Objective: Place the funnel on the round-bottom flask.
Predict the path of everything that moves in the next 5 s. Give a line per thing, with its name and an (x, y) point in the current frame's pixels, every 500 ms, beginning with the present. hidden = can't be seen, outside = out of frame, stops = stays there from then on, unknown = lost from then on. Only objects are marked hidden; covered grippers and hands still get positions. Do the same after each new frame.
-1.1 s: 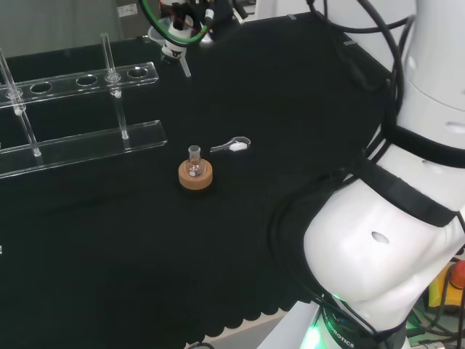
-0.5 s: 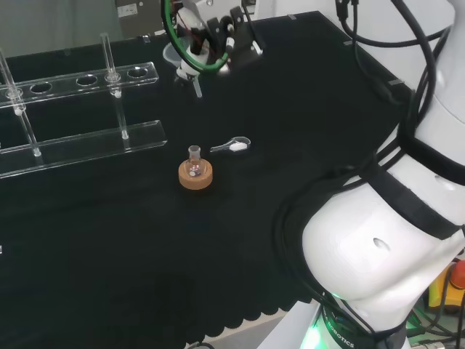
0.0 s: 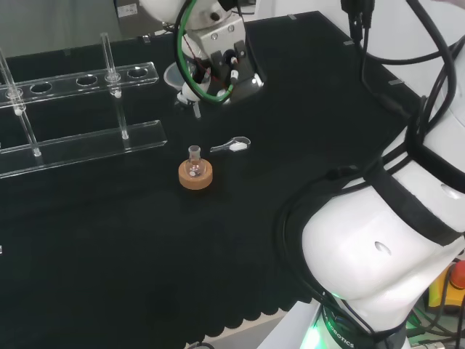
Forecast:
translucent plastic funnel: (185, 86) (183, 96) (186, 105) (188, 111) (186, 114) (185, 116) (187, 118) (187, 121) (187, 123) (187, 125) (187, 127)
robot's hand: (189, 84) (186, 95) (191, 104) (191, 110) (188, 113) (187, 115) (189, 117) (189, 119) (189, 123) (189, 124) (189, 127)

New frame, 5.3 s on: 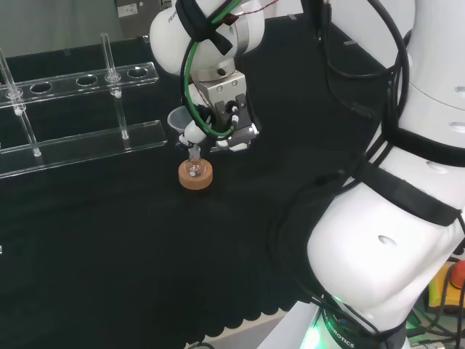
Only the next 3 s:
translucent plastic funnel: (187, 129) (188, 131) (189, 133) (188, 134) (187, 136) stops
robot's hand: (189, 128) (188, 130) (191, 132) (191, 132) (187, 133) (176, 121) (174, 107)

